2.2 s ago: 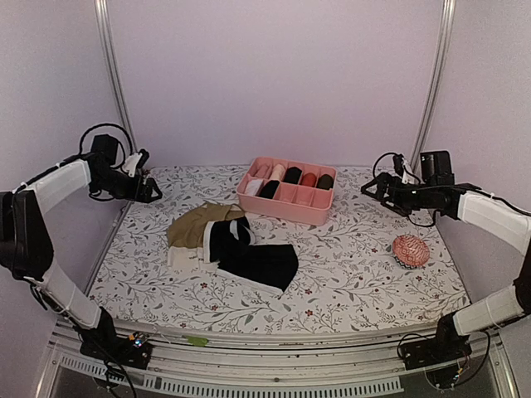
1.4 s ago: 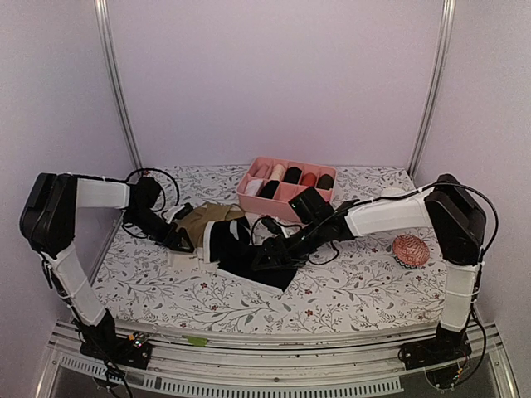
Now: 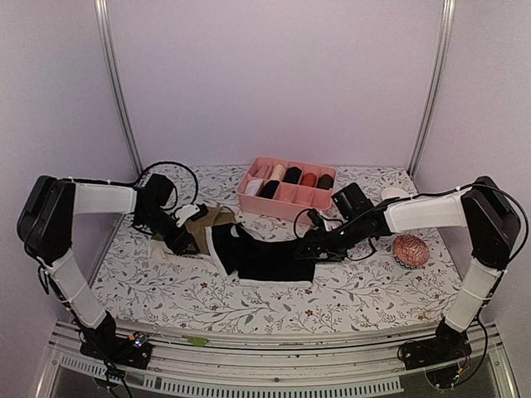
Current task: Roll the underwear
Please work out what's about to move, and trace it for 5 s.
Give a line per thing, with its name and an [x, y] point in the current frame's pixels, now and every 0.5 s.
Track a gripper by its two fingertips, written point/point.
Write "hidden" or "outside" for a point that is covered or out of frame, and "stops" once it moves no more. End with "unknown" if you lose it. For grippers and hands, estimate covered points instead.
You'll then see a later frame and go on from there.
black underwear with white trim: [261, 256] [263, 258] [271, 263] [275, 265] [275, 265] [275, 265] [283, 254] [300, 214] [295, 233] [288, 256] [284, 272]
tan underwear with cream waistband: [192, 235] [186, 234] [181, 234] stops
robot's left gripper: [189, 239]/[198, 252] [164, 238]/[175, 246] [174, 216]/[182, 227] [231, 211]/[235, 224] [249, 224]/[251, 237] [249, 223]/[252, 236] [247, 225]/[247, 226] [238, 179]/[239, 180] [242, 164]/[242, 165] [219, 214]/[223, 223] [208, 247]/[211, 264]
robot's right gripper: [295, 256]/[312, 260] [293, 265]/[306, 269] [317, 274]/[330, 277] [331, 257]/[345, 262] [316, 247]/[326, 251] [313, 250]/[322, 253] [327, 251]/[328, 251] [351, 196]/[351, 196] [349, 167]/[350, 167] [344, 234]/[352, 235] [334, 261]/[343, 264]

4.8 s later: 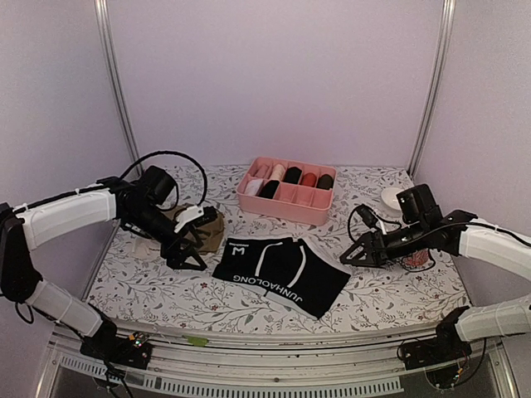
black underwear with white trim: [284, 272] [284, 272] [278, 280] [275, 281] [275, 280] [289, 290] [299, 293] [277, 271] [269, 290] stops
robot's left gripper: [202, 246]/[205, 268] [230, 247]/[234, 260] [227, 255]/[232, 265] [259, 222]/[265, 233] [224, 225]/[230, 237] [232, 255]/[234, 268] [256, 305]/[256, 312] [235, 257]/[236, 263] [222, 265]/[223, 273] [223, 246]/[226, 256] [208, 255]/[213, 263]
robot's right gripper: [341, 260]/[352, 263] [316, 260]/[322, 262] [303, 290]/[306, 290] [271, 276]/[279, 277] [268, 238]/[275, 239] [303, 263]/[307, 263] [319, 248]/[324, 249] [321, 260]/[325, 260] [322, 306]/[326, 306] [312, 246]/[323, 248] [308, 249]/[319, 250]

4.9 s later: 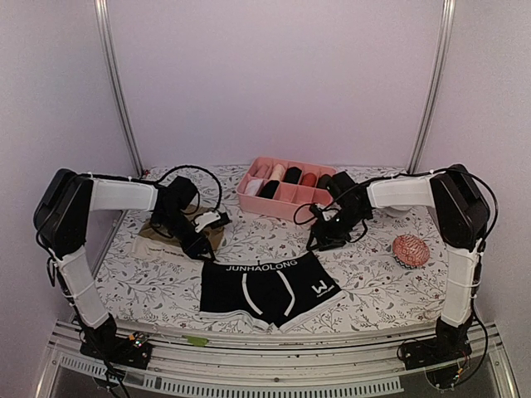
black underwear with white trim: [269, 290] [269, 290] [269, 290] [269, 290] [269, 290] [269, 290] [270, 289] [273, 286] [279, 283] [278, 280] [276, 269]
robot's left gripper: [209, 252]/[214, 260] [207, 260]/[211, 265] [207, 261]/[207, 262] [209, 258]/[209, 258] [210, 258]/[210, 258] [211, 258]/[211, 258] [212, 259]/[212, 259] [213, 251]/[213, 251] [214, 238]/[219, 245] [226, 274]/[228, 282] [234, 219]/[237, 226]
robot's right gripper: [308, 248]/[320, 249] [310, 252]/[316, 252] [320, 253]/[320, 253] [320, 243]/[328, 245] [303, 244]/[313, 246] [311, 261]/[321, 262] [309, 257]/[311, 257] [327, 262]/[327, 262] [334, 258]/[346, 261] [329, 254]/[340, 257] [323, 264]/[330, 265]

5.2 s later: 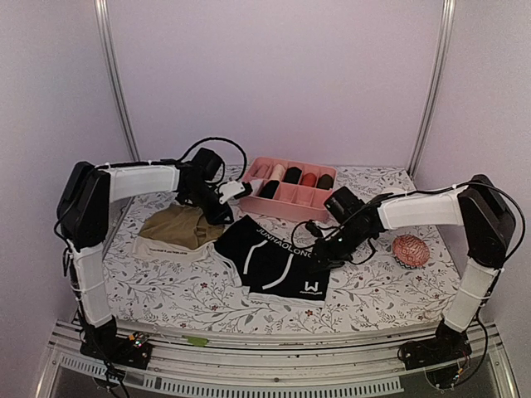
black underwear with white trim: [275, 265] [267, 280] [265, 287] [267, 287] [293, 282] [293, 282] [286, 287] [281, 291] stops
robot's left gripper: [227, 214]/[231, 222] [212, 234]/[217, 242] [212, 238]/[216, 246] [207, 235]/[211, 241] [226, 241]/[229, 249] [268, 288]/[266, 299] [251, 311]/[247, 318] [256, 249]/[253, 260] [243, 223]/[243, 232] [262, 216]/[262, 224] [273, 226]/[273, 234]
robot's right gripper: [308, 271]/[313, 270] [282, 308]/[287, 306] [252, 236]/[260, 235] [255, 256]/[263, 255] [300, 252]/[310, 253] [309, 226]/[319, 227] [321, 238]/[331, 239] [321, 238]/[332, 239] [317, 240]/[326, 238] [322, 243]/[326, 242] [323, 240]/[323, 240]

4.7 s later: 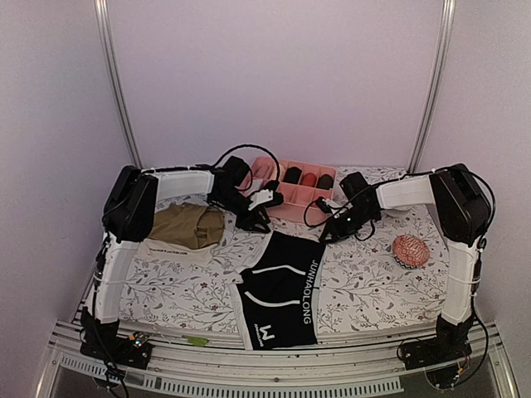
black underwear with white trim: [281, 291] [281, 291] [281, 291] [281, 291] [281, 291] [281, 291] [281, 291] [281, 291] [284, 284] [287, 275] [289, 280]
robot's left gripper: [268, 223]/[268, 231] [273, 229]/[273, 235] [272, 231]/[272, 235] [272, 232]/[272, 236] [273, 233]/[273, 235] [273, 233]/[273, 235] [273, 233]/[273, 235] [273, 234]/[273, 236] [272, 234]/[272, 234] [267, 214]/[267, 214] [263, 235]/[263, 236]
robot's right gripper: [322, 240]/[322, 240] [320, 241]/[324, 240] [319, 241]/[325, 240] [319, 242]/[324, 241] [323, 241]/[324, 241] [326, 235]/[334, 234] [324, 239]/[332, 238] [317, 245]/[322, 244] [318, 238]/[318, 238] [316, 218]/[317, 218] [314, 225]/[314, 225]

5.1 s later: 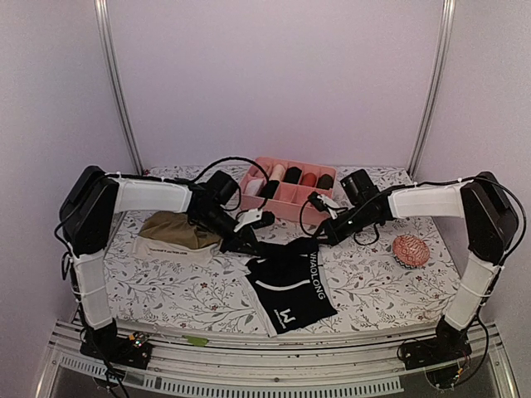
black underwear with white trim: [290, 285] [286, 280] [268, 260] [267, 261] [267, 263] [266, 264] [265, 265] [265, 266] [264, 267] [264, 269] [265, 272]
robot's left gripper: [261, 254]/[261, 254] [260, 266]/[260, 266] [248, 235]/[248, 235] [236, 239]/[236, 239] [233, 265]/[233, 265] [231, 268]/[231, 268] [228, 271]/[228, 271] [227, 275]/[226, 280] [227, 268]/[226, 273] [234, 286]/[234, 288] [231, 273]/[230, 284]
robot's right gripper: [312, 240]/[312, 240] [308, 270]/[308, 270] [299, 247]/[299, 247] [295, 247]/[295, 247] [292, 275]/[292, 275] [291, 280]/[291, 279] [286, 285]/[286, 285] [284, 290]/[288, 288] [282, 279]/[287, 278] [282, 291]/[286, 290] [291, 297]/[301, 292]

